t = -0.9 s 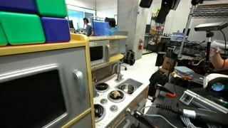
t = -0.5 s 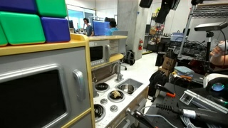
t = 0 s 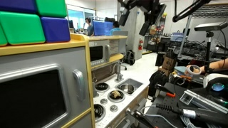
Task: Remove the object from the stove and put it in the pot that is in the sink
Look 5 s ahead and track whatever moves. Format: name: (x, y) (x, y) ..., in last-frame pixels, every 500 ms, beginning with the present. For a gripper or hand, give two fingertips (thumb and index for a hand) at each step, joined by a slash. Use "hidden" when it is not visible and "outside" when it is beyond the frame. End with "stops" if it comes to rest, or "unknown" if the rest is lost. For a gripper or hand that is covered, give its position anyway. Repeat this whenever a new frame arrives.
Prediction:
white VR controller: (194, 70) (188, 78) (206, 70) (222, 63) hidden hidden (223, 51) (221, 57) (212, 71) (204, 77) (203, 78)
human hand: (192, 68)/(187, 71) (186, 75)/(183, 78) (202, 68)/(198, 72) (216, 62)/(212, 67) (219, 68)/(215, 71) (220, 59)/(216, 62) (221, 51)/(216, 55) (219, 56)/(214, 60) (208, 69)/(203, 73) (201, 74)/(197, 78) (200, 75)/(196, 79)
gripper: (141, 34)/(123, 26) (132, 59)/(117, 58) (131, 63)/(117, 62) (134, 60)/(122, 62) (134, 62)/(122, 64) (134, 81)/(122, 82) (135, 79)/(124, 82) (134, 78)/(125, 81) (130, 80)/(120, 83) (120, 87)/(110, 90) (120, 88)/(109, 91)

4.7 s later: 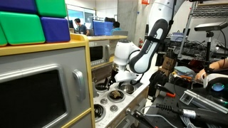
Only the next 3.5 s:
small tan plush toy: (115, 94) (115, 94) (115, 94) (118, 89) (124, 83) (125, 87) (127, 90) (128, 91)
white VR controller: (203, 78) (203, 77) (203, 76) (214, 66) (208, 74) (209, 73) hidden hidden
human hand: (199, 75)/(196, 79) (200, 74)/(196, 79) (200, 74)/(197, 78) (212, 65)/(209, 68) (206, 72)/(203, 75) (207, 71)/(204, 74) outside outside
gripper: (119, 87)/(109, 90) (121, 90)/(111, 93) (118, 94)/(112, 95) (117, 92)/(115, 92) (127, 82)/(125, 82) (126, 87)/(124, 87) (131, 85)/(125, 85) (136, 76)/(126, 76)

